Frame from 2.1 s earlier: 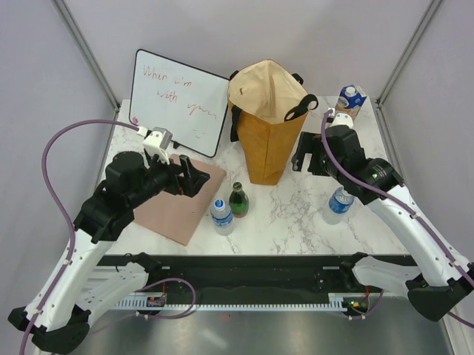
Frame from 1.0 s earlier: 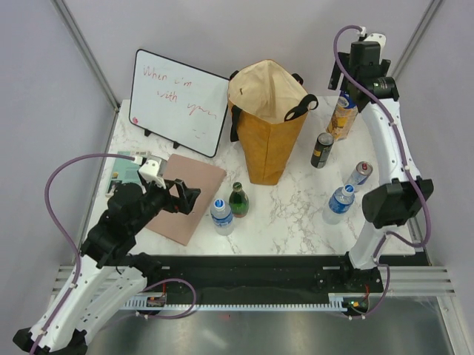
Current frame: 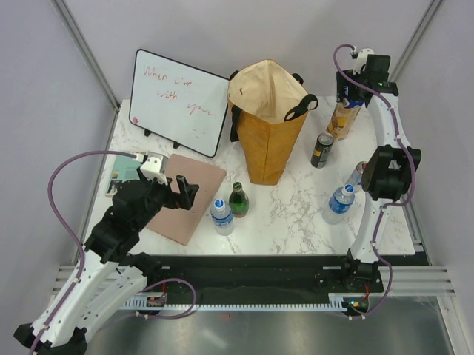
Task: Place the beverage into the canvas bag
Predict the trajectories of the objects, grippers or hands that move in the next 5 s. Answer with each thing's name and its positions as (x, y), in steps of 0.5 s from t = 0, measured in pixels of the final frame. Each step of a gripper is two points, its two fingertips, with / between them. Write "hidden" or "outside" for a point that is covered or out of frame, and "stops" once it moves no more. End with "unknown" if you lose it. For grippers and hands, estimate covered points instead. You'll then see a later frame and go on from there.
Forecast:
pineapple juice carton: (345, 114) (345, 114) (346, 115) (348, 115) (339, 97) (321, 60) (308, 52) (271, 86) (269, 105) (269, 116) hidden
robot's right gripper: (338, 96)/(362, 93) (338, 99)/(360, 95) (341, 99)/(358, 95) (345, 101)/(363, 99) (333, 79)/(353, 76) (326, 33)/(351, 25) (315, 28)/(339, 22) (264, 64)/(283, 56) (258, 86)/(274, 76) (253, 94)/(268, 85) (254, 106)/(268, 97)

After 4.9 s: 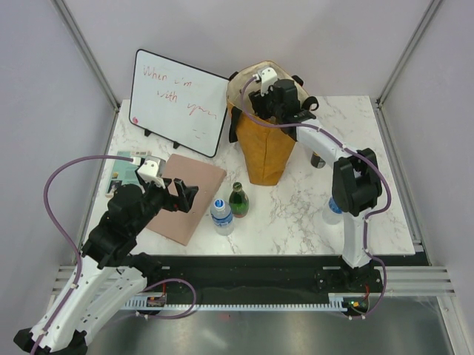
robot's right gripper: (254, 106)/(268, 97) (255, 105)/(270, 97) (256, 107)/(271, 99) (253, 89)/(271, 80) (253, 86)/(273, 76) (266, 66)/(290, 60) (308, 107)/(335, 109) (320, 138)/(343, 141) (315, 140)/(338, 140) (314, 142)/(334, 142) (316, 141)/(332, 141)

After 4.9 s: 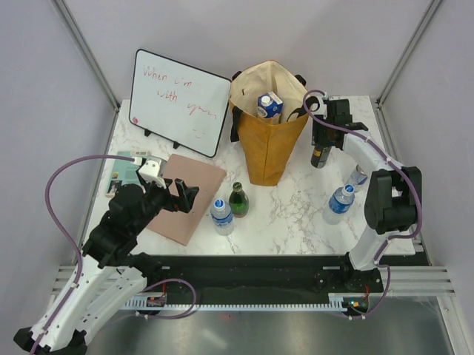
black and yellow can: (322, 150) (331, 148) (346, 104) (321, 67) (276, 86) (257, 100) (255, 109) hidden hidden hidden hidden
robot's right gripper: (316, 141)/(332, 141) (323, 144)/(339, 143) (340, 97)/(360, 98) (322, 50)/(346, 49) (271, 68)/(290, 63) (250, 88)/(265, 81) (246, 104)/(260, 96) (245, 111)/(259, 104) (243, 112)/(256, 104) (244, 111)/(258, 104) (247, 121)/(261, 114)

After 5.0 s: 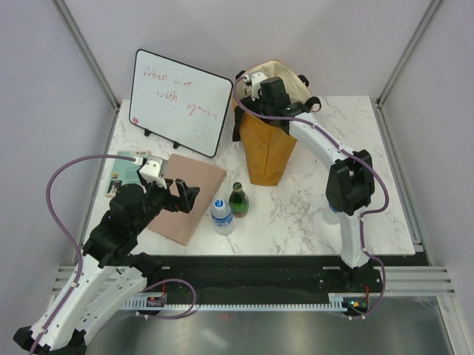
blue-label water bottle: (338, 205) (338, 205) (338, 205) (338, 205) (338, 205) (338, 205) (335, 202) (321, 192) (319, 189) (319, 187) (321, 185)
robot's right gripper: (246, 121)/(262, 113) (246, 117)/(262, 109) (254, 89)/(275, 82) (299, 105)/(324, 109) (324, 156)/(347, 166) (335, 181)/(361, 195) (329, 194)/(351, 202) (313, 180)/(334, 184) (308, 187)/(332, 188) (307, 180)/(332, 181) (313, 177)/(333, 177)

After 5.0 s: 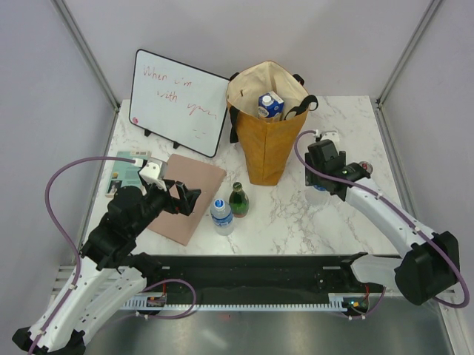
blue-label water bottle: (321, 185) (328, 118) (305, 81) (280, 93) (270, 98) (281, 105) (285, 117) hidden hidden (282, 115) hidden
robot's right gripper: (313, 177)/(333, 177) (321, 111)/(346, 111) (296, 67)/(320, 65) (260, 85)/(278, 77) (259, 84)/(277, 76) (271, 85)/(290, 77) (273, 111)/(292, 103) (273, 122)/(290, 115) (273, 124)/(289, 118) (269, 112)/(286, 106) (270, 141)/(285, 135)

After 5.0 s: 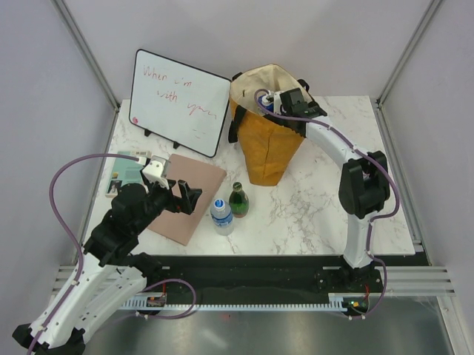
silver and blue can: hidden hidden (358, 177) (358, 177) (358, 177) (358, 177) (358, 177) (358, 177) (358, 176) (359, 162) (367, 112)
robot's right gripper: (270, 142)/(285, 136) (270, 139)/(285, 133) (276, 123)/(295, 116) (285, 103)/(307, 99) (342, 118)/(367, 125) (363, 157)/(387, 169) (355, 161)/(377, 172) (352, 167)/(371, 176) (354, 170)/(369, 176) (354, 162)/(370, 168) (362, 92)/(382, 97)

